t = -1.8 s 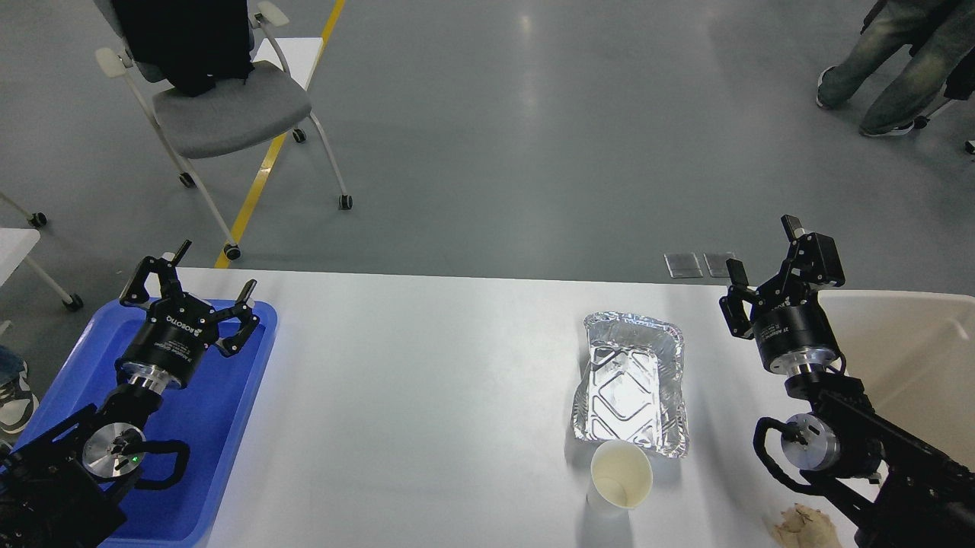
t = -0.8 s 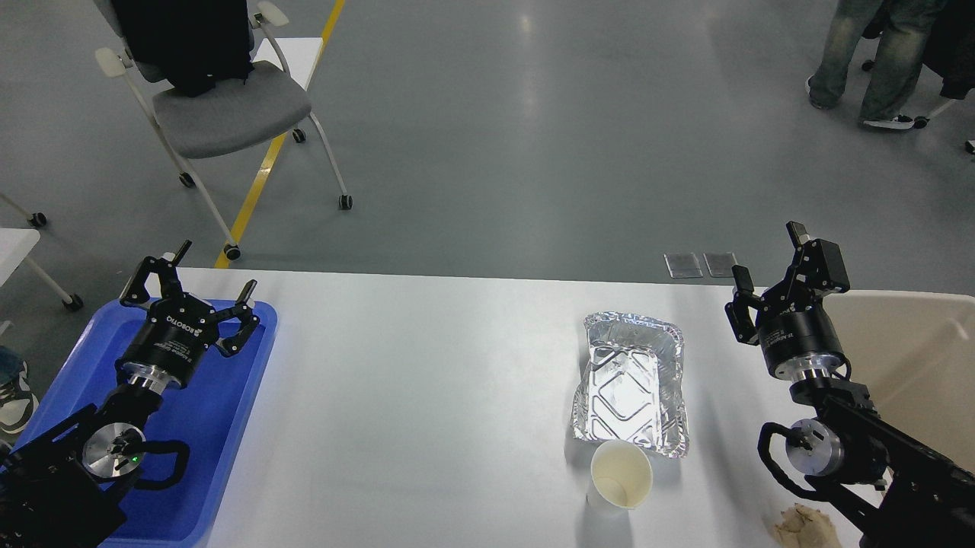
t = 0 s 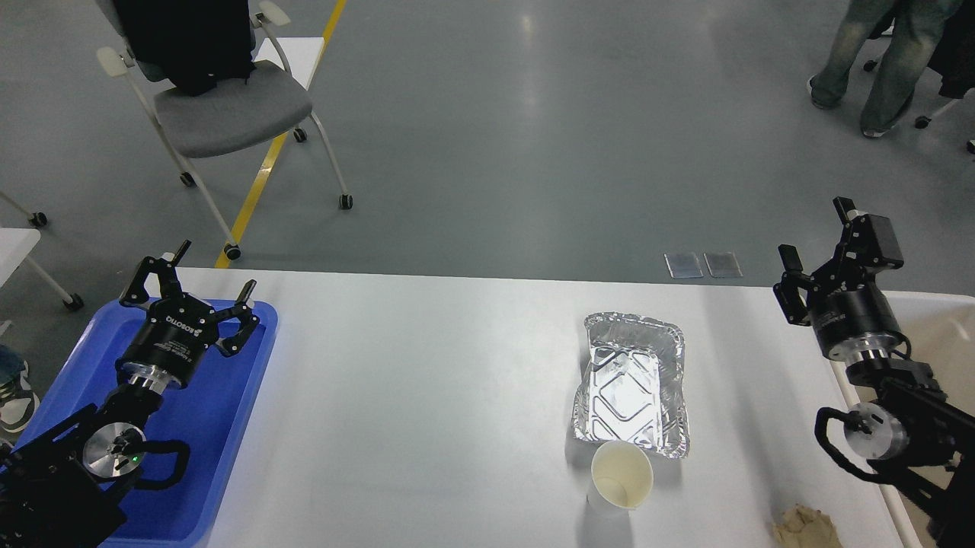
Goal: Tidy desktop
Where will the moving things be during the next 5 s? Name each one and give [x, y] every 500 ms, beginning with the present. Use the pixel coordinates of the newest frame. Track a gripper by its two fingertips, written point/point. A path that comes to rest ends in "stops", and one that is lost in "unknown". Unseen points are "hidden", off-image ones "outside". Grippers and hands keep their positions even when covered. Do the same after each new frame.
robot's right gripper: [859, 194]/[808, 236] [879, 131]/[853, 191] [809, 190]/[847, 229] [747, 265]/[805, 249] [706, 329]/[752, 283] [628, 333]/[687, 312] [658, 333]/[727, 335] [633, 409]/[697, 409] [626, 454]/[687, 454] [623, 467]/[681, 467] [639, 475]/[639, 475]

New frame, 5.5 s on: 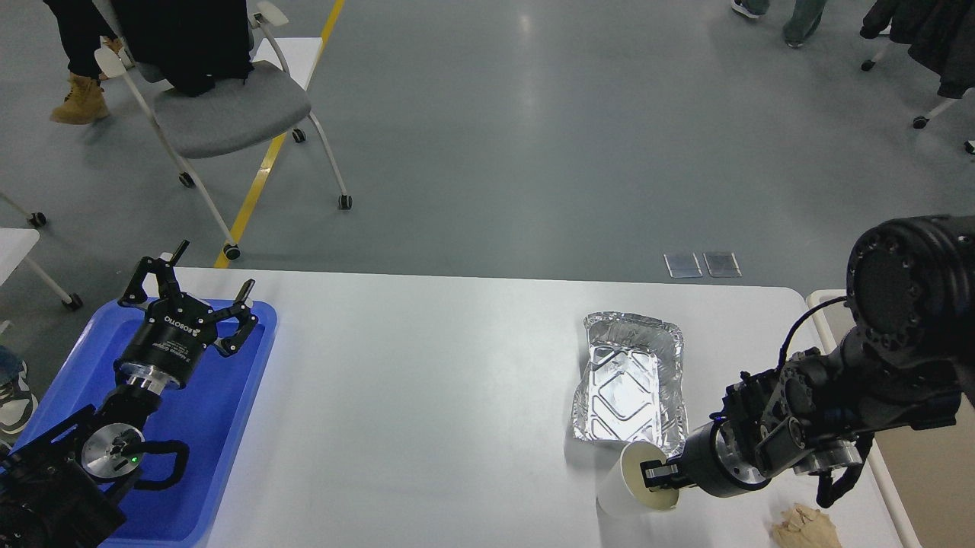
white paper cup: [637, 479] [640, 415] [676, 279] [717, 144] [774, 52] hidden hidden hidden [970, 394] hidden hidden
robot's right gripper: [643, 474]/[643, 474] [647, 416]/[647, 416] [625, 291]/[625, 291] [625, 166]/[625, 166] [823, 53]/[823, 53] outside outside outside outside outside outside

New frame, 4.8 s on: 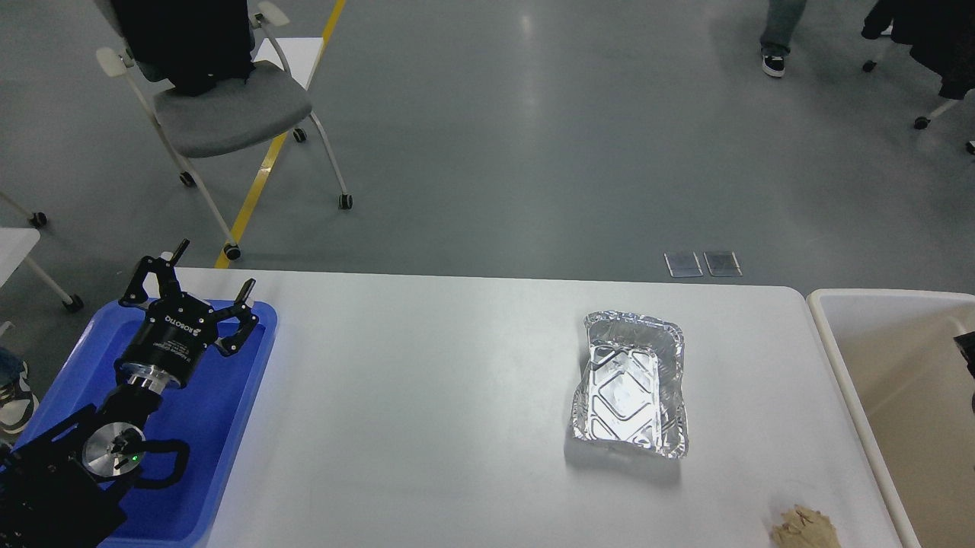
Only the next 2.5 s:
robot's right gripper: outside outside outside outside [824, 7]/[841, 69] [681, 177]/[730, 207]

